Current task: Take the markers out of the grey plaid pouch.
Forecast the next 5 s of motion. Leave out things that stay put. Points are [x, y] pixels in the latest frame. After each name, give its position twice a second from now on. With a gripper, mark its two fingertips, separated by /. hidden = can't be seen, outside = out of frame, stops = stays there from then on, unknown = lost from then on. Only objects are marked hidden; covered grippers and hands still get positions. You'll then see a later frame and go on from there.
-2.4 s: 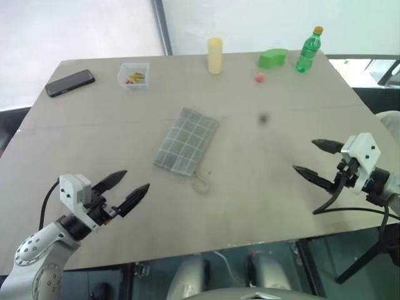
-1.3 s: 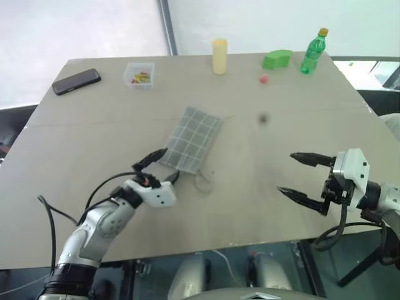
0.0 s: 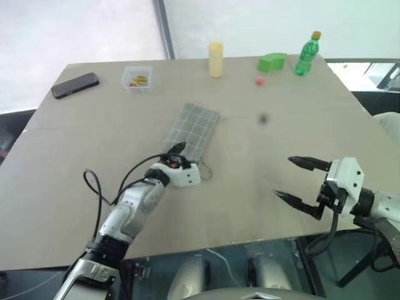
grey plaid pouch: [191, 134] [210, 136] [233, 139] [240, 146] [243, 147] [243, 149] [243, 153] [239, 158] [241, 165] [244, 172] [246, 174]
left gripper: [186, 142]/[186, 152] [196, 147]/[195, 149] [209, 153]/[207, 151] [217, 160]/[214, 157] [218, 161]/[215, 158] [218, 165]/[215, 162] [219, 170]/[216, 168] [216, 178]/[212, 175] [217, 179]/[214, 177] stops
right gripper: [288, 158]/[274, 191] [269, 156]/[256, 186] [246, 154]/[233, 182] [232, 153]/[220, 170] [220, 162]/[216, 166] [228, 157]/[226, 160] [244, 147]/[243, 149] [270, 137]/[269, 139] [270, 147]/[269, 149] [270, 157]/[270, 160] [252, 166]/[253, 169]

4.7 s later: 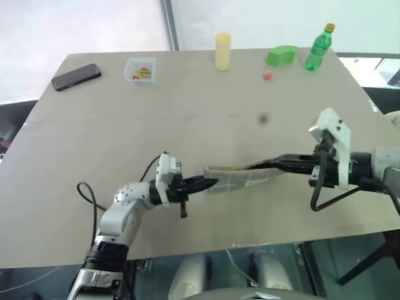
grey plaid pouch: [245, 175] [247, 174] [245, 176] [236, 169] [237, 169] [238, 168] [238, 167] [240, 167] [239, 167] [239, 167] [237, 164]
right gripper: [270, 161]/[270, 164] [241, 170]/[241, 173] [235, 176]/[236, 179] [225, 169]/[227, 174] [225, 170]/[227, 174] [225, 171]/[230, 177] [224, 171]/[234, 180] [226, 173]/[240, 183] [226, 174]/[237, 182] [225, 173]/[232, 179] [227, 170]/[229, 175]

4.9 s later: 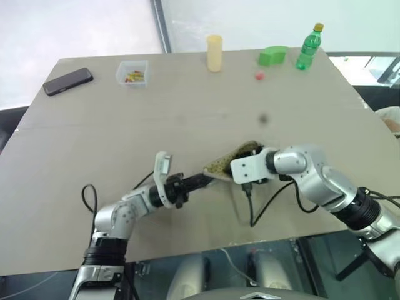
grey plaid pouch: [237, 164] [235, 163] [236, 163] [233, 166] [229, 166] [225, 166] [229, 164] [238, 172] [238, 167] [236, 161] [241, 173]
black marker with red cap: hidden [249, 167] [285, 109] [302, 106] [294, 126] [288, 142] stops
left gripper: [216, 178]/[213, 174] [212, 171]/[209, 169] [209, 169]/[206, 168] [203, 176]/[200, 174] [197, 180]/[195, 178] [194, 182]/[192, 180] [205, 178]/[202, 176] [211, 187]/[208, 185] [214, 183]/[211, 181] [213, 178]/[211, 175] [216, 178]/[213, 176]
right gripper: [224, 171]/[227, 176] [238, 167]/[239, 170] [276, 109]/[274, 112] [299, 97]/[293, 104] [303, 100]/[291, 115] [296, 115]/[286, 130] [258, 152]/[254, 156] [254, 159]/[252, 163] [229, 174]/[231, 178] [225, 167]/[230, 173] [251, 170]/[261, 179]

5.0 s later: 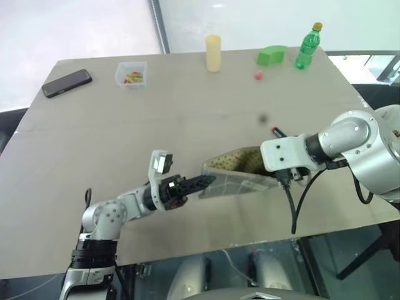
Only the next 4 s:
grey plaid pouch: [241, 173] [238, 175] [236, 176] [235, 171] [234, 164] [225, 159] [217, 153] [153, 153] [127, 155]
green highlighter: hidden hidden hidden [249, 163] [295, 102] [320, 108] [314, 136] stops
left gripper: [216, 178]/[213, 176] [216, 183]/[213, 181] [214, 187]/[211, 185] [212, 177]/[209, 176] [206, 173]/[203, 172] [197, 169]/[194, 168] [189, 163]/[186, 163] [142, 171]/[142, 175] [122, 178]/[126, 189]
right gripper: [251, 170]/[261, 179] [228, 179]/[236, 187] [228, 181]/[232, 186] [251, 167]/[252, 172] [296, 108]/[295, 112] [319, 111]/[315, 116] [312, 133]/[306, 137] [290, 128]/[278, 143] [277, 136]/[265, 157]

